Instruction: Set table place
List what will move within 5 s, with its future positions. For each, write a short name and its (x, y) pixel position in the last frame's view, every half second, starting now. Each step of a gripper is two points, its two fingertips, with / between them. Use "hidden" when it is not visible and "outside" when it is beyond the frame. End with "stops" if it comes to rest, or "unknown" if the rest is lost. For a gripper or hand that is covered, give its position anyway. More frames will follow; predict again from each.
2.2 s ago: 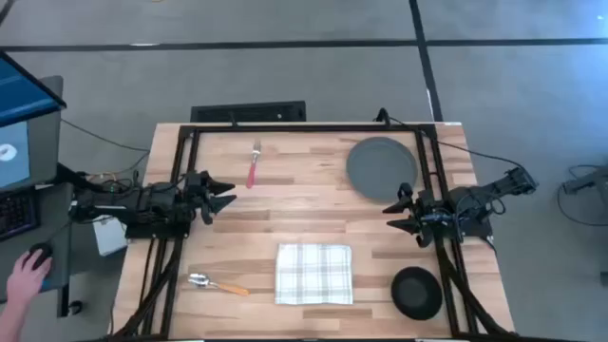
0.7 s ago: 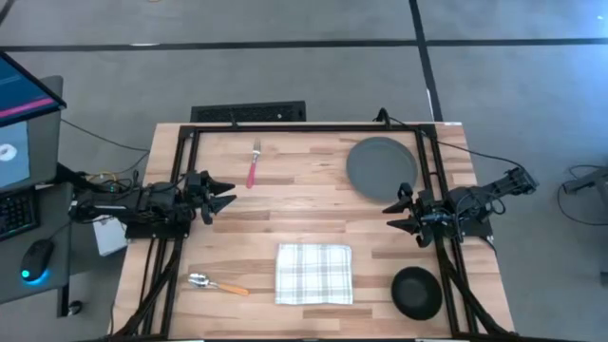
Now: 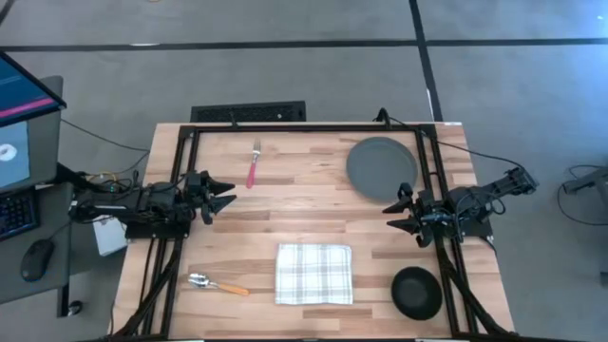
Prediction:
robot's left gripper: (235, 186)/(236, 195) (234, 184)/(237, 197) (234, 184)/(237, 197) (234, 184)/(237, 196) (233, 181)/(236, 193) (231, 176)/(235, 188) stops
robot's right gripper: (387, 223)/(383, 212) (386, 222)/(383, 210) (386, 222)/(383, 210) (387, 219)/(383, 207) (401, 184)/(401, 172) (419, 140)/(425, 134) (419, 150)/(430, 147) (387, 126)/(396, 120) (387, 126)/(399, 119) (387, 130)/(399, 122) (384, 133)/(400, 122)

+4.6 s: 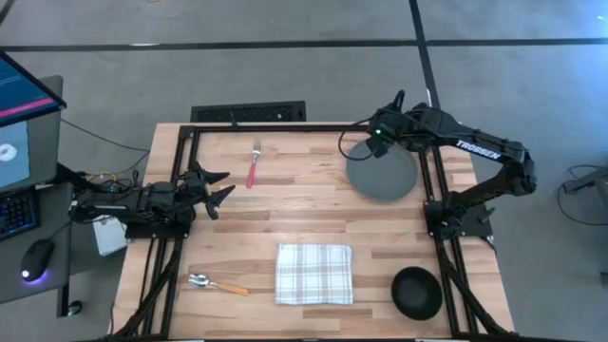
gray plate: (381, 169) (381, 169) (381, 169) (381, 169) (381, 169) (381, 169) (380, 169) (376, 168) (370, 169) (354, 159) (326, 166)
robot's right gripper: (386, 130)/(398, 123) (384, 133)/(402, 121) (391, 131)/(410, 122) (393, 134)/(412, 129) (399, 151)/(417, 149) (407, 167)/(426, 166) (398, 171)/(415, 172) (402, 172)/(412, 172) (404, 172)/(405, 172) (389, 154)/(389, 154) (358, 152)/(359, 152)

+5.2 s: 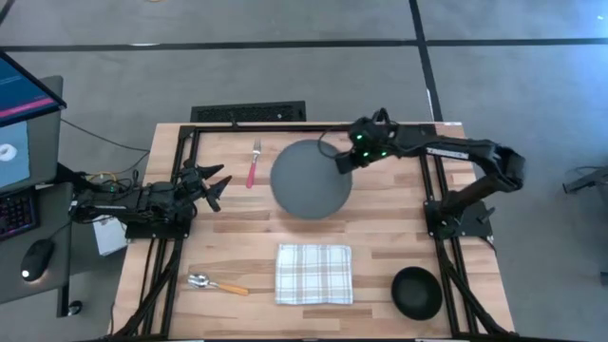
gray plate: (311, 179) (309, 194) (311, 201) stops
robot's right gripper: (343, 164)/(343, 163) (337, 178)/(337, 178) (339, 185)/(341, 185) (336, 185)/(341, 183) (332, 179)/(339, 175) (330, 163)/(336, 157) (384, 166)/(392, 160) (410, 213)/(413, 204) (406, 254)/(406, 244) (405, 277)/(405, 267) (403, 278)/(403, 269)

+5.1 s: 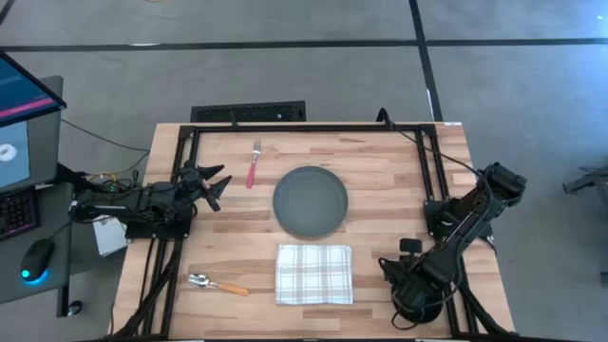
black bowl: (416, 295) (406, 300) (391, 286) (365, 232) (329, 188) (313, 198) stops
robot's right gripper: (402, 278)/(402, 270) (405, 276)/(405, 276) (397, 266)/(397, 266) (377, 219)/(377, 219) (340, 174)/(340, 174) (321, 183)/(322, 182) (319, 181)/(319, 180) (319, 187)/(319, 187) stops

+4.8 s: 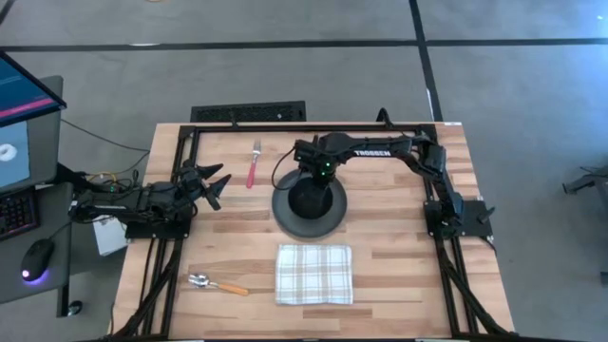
robot's left gripper: (223, 165)/(230, 175) (223, 166)/(230, 175) (223, 166)/(230, 175) (223, 165)/(230, 175) (223, 166)/(230, 175) (223, 166)/(230, 175) (223, 166)/(230, 175) (224, 169)/(231, 177) (226, 162)/(236, 167) (235, 153)/(247, 157) (247, 157)/(258, 160)
robot's right gripper: (319, 189)/(320, 185) (318, 189)/(320, 185) (317, 191)/(319, 187) (317, 191)/(319, 187) (315, 194)/(320, 183) (314, 192)/(319, 181) (303, 166)/(308, 154) (313, 155)/(317, 142) (340, 137)/(347, 123) (353, 141)/(361, 127) (369, 159)/(377, 150)

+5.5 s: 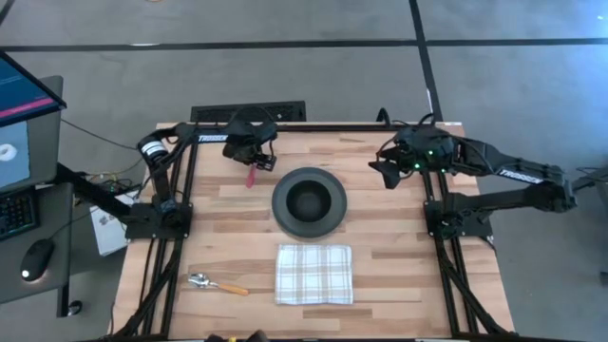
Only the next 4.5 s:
pink-handled fork: (254, 163) (254, 163) (255, 163) (256, 163) (273, 151) (283, 125) (288, 131) (292, 136) stops
robot's left gripper: (247, 161)/(259, 165) (250, 167)/(258, 170) (255, 168)/(256, 169) (258, 167)/(259, 168) (273, 151)/(274, 151) (283, 129)/(284, 130) (286, 135)/(287, 136) (291, 145)/(292, 147) stops
robot's right gripper: (369, 164)/(376, 155) (369, 165)/(376, 155) (369, 165)/(376, 155) (367, 165)/(374, 156) (359, 169)/(366, 159) (329, 161)/(332, 149) (312, 152)/(317, 140) (292, 144)/(298, 131) (292, 142)/(300, 128) (298, 141)/(307, 127)

